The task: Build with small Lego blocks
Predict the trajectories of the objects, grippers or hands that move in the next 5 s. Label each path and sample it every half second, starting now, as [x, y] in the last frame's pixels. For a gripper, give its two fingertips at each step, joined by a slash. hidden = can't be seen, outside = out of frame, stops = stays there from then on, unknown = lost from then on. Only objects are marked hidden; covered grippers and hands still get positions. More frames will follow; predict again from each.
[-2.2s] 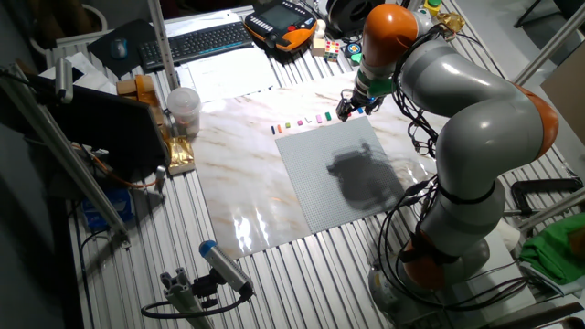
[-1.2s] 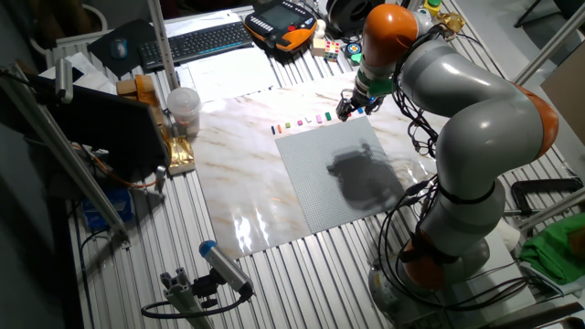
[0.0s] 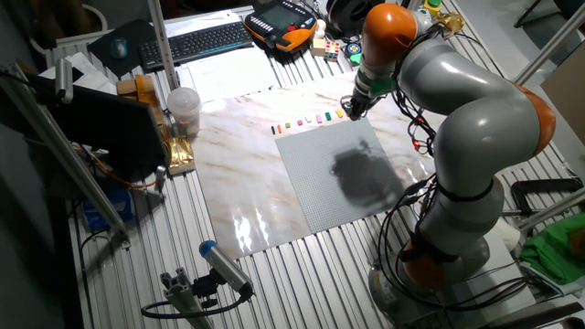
robot gripper: [353, 119]/[357, 118] [355, 120]/[360, 119] [357, 122]/[363, 120] [360, 122]/[366, 120] [363, 119]/[369, 117] [363, 119]/[369, 117] [363, 119]/[369, 117] [362, 117]/[369, 115] stops

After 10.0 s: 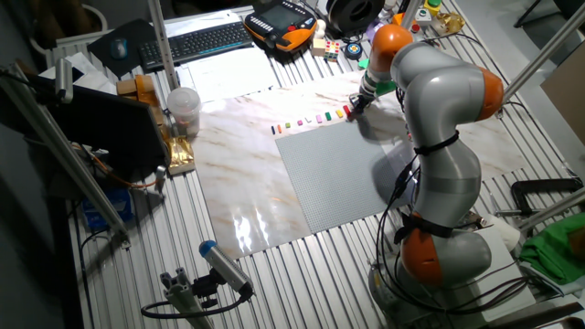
blue Lego brick: [358, 109] [360, 110] [363, 117] [364, 122] stops
robot gripper: [356, 111]/[360, 110] [358, 113]/[362, 111] [360, 119]/[365, 118] [361, 124]/[366, 123] stops

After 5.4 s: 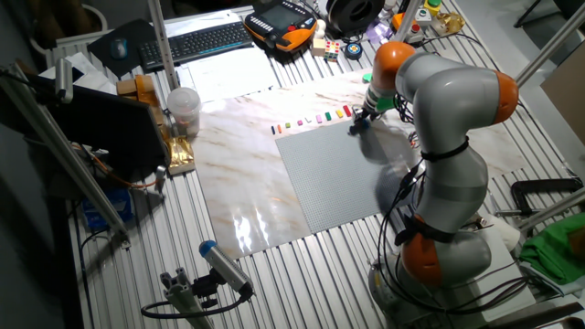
red Lego brick: [347, 111] [347, 111] [347, 111] [347, 111] [347, 111] [348, 111] [348, 111] [349, 111] [353, 114] [356, 119] [357, 123]
robot gripper: [358, 123]/[368, 121] [351, 118]/[361, 116] [345, 113]/[354, 111] [344, 113]/[353, 111] [344, 113]/[353, 111] [345, 113]/[351, 111] [346, 112]/[351, 111] [346, 113]/[352, 111] [350, 116]/[355, 114] [353, 121]/[359, 119] [354, 125]/[360, 123]

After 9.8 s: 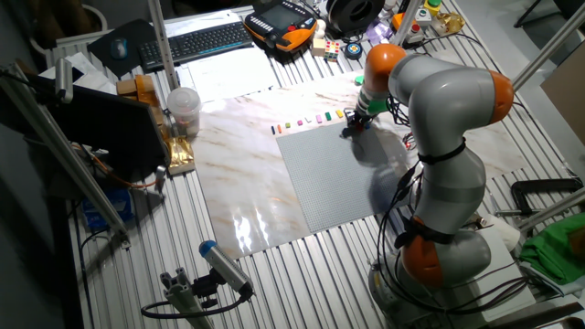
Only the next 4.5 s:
robot gripper: [352, 127]/[363, 124] [350, 123]/[361, 121] [343, 118]/[354, 115] [336, 115]/[347, 112] [336, 115]/[346, 113] [336, 115]/[345, 113] stops

